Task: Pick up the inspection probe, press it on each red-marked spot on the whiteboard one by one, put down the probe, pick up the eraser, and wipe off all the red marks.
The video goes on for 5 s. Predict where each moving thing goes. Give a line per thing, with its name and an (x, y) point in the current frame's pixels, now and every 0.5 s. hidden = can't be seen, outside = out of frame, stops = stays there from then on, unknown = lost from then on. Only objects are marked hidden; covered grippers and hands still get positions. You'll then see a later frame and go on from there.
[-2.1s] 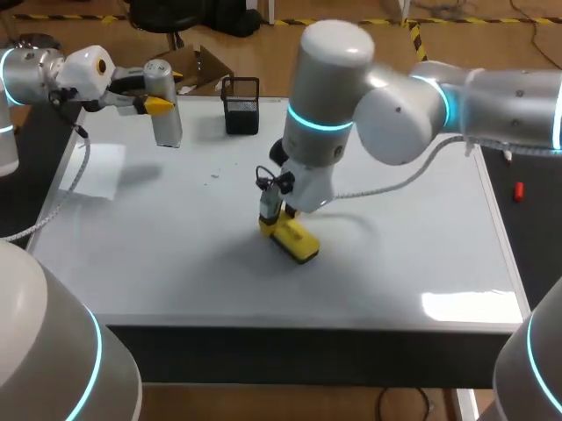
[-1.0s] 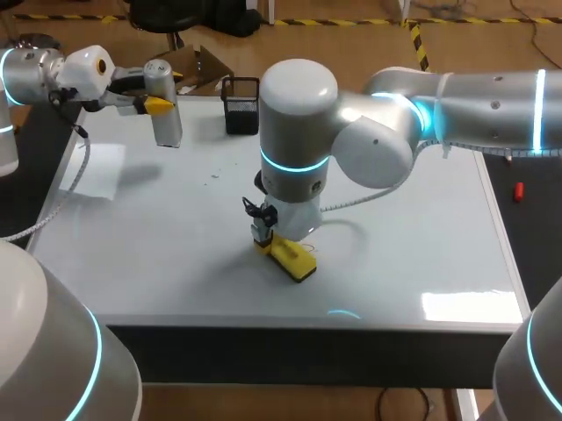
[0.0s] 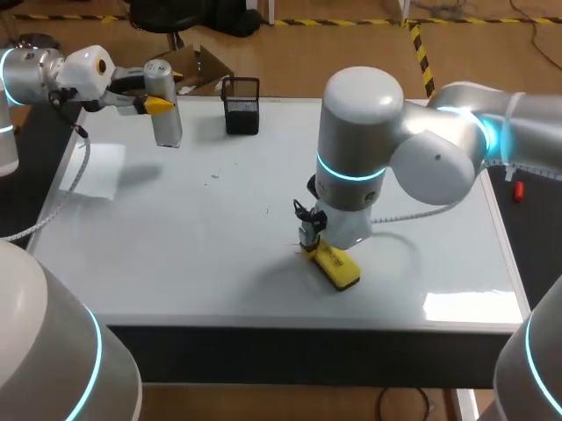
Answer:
yellow whiteboard eraser: (334, 264) (316, 260) (299, 256) (282, 253) (300, 255) (318, 258) (334, 257) (338, 242) (343, 226) (344, 202) (338, 166)
robot's right gripper: (323, 250) (319, 242) (285, 229) (269, 240) (288, 241) (309, 245) (324, 247) (330, 249) (326, 229) (339, 192) (336, 159)

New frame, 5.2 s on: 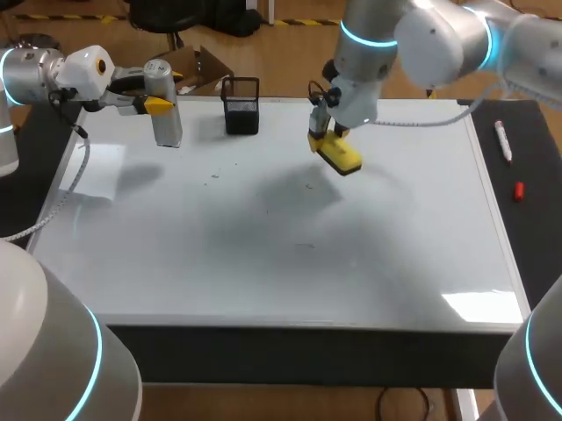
yellow whiteboard eraser: (336, 152) (322, 141) (308, 129) (300, 132) stops
robot's right gripper: (328, 144) (312, 124) (303, 117) (299, 123) (299, 123) (294, 122) (306, 174) (340, 190) (379, 180) (384, 158) (384, 133)

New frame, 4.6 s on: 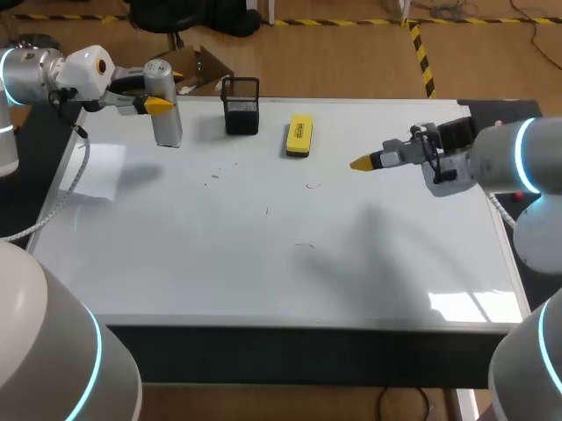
robot's right gripper: (384, 154) (385, 128) (395, 109) (390, 96) (386, 95) (385, 88) (387, 60) (391, 46) (393, 45) stops

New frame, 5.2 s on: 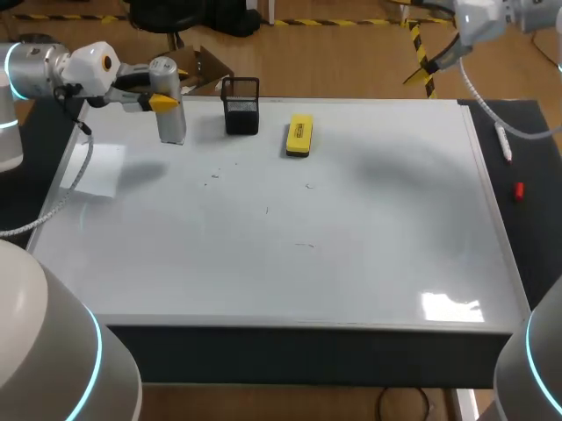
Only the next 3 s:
silver cylindrical probe: (168, 101) (193, 61) (217, 41) (231, 44) (242, 53) (240, 64) (241, 80)
robot's left gripper: (177, 85) (201, 45) (227, 23) (248, 28) (253, 37) (250, 48) (251, 64)

